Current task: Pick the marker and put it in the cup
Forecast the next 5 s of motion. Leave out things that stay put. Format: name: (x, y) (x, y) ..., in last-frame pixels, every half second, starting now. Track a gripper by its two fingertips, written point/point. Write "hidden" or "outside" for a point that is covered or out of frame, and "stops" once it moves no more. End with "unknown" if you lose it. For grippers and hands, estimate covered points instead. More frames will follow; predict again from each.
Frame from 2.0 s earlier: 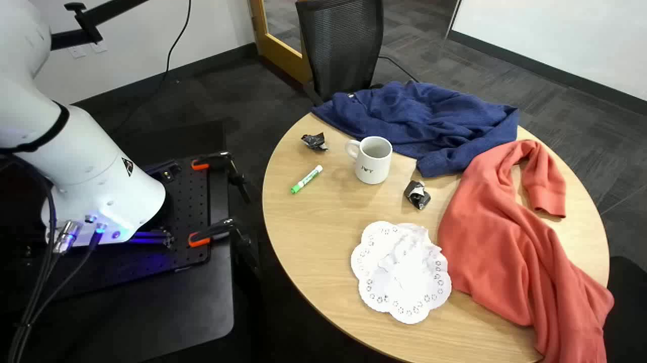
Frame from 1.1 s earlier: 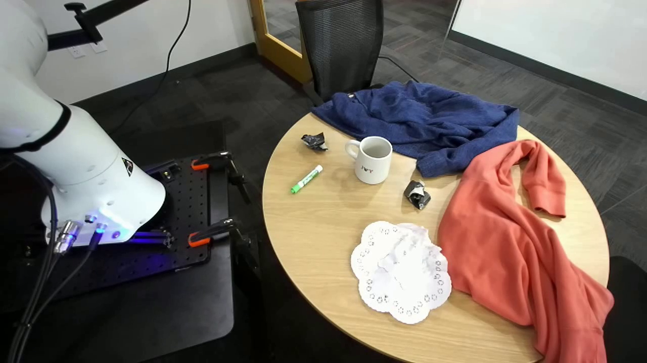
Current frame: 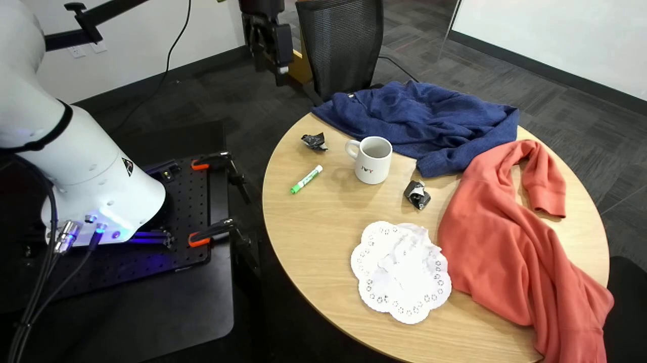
gripper: (283, 84)/(263, 72) (283, 109)/(264, 94) (284, 111)/(264, 96) (295, 130)/(275, 114) (303, 153)/(284, 137) (306, 166)/(288, 149) (307, 171)/(289, 155) (313, 176)/(295, 160) (316, 177)/(299, 162) (311, 176)/(304, 170) (312, 172)/(308, 169)

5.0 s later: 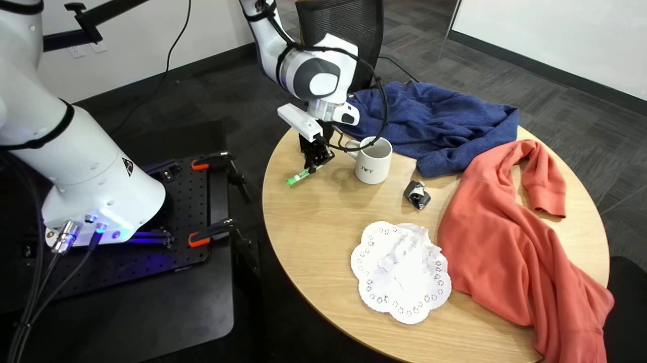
green and white marker: (304, 173) (318, 152) (334, 122) (350, 104) (366, 108) (375, 115) (378, 119) (380, 126) (382, 132) (381, 138) (377, 146)
gripper: (312, 172)/(308, 169) (326, 151)/(322, 147) (341, 118)/(337, 114) (357, 96)/(354, 92) (374, 107)/(372, 103) (380, 111)/(378, 108) (383, 115)/(381, 111) (383, 123)/(382, 120) (385, 129)/(384, 125) (383, 134)/(382, 131) (380, 142)/(379, 139)

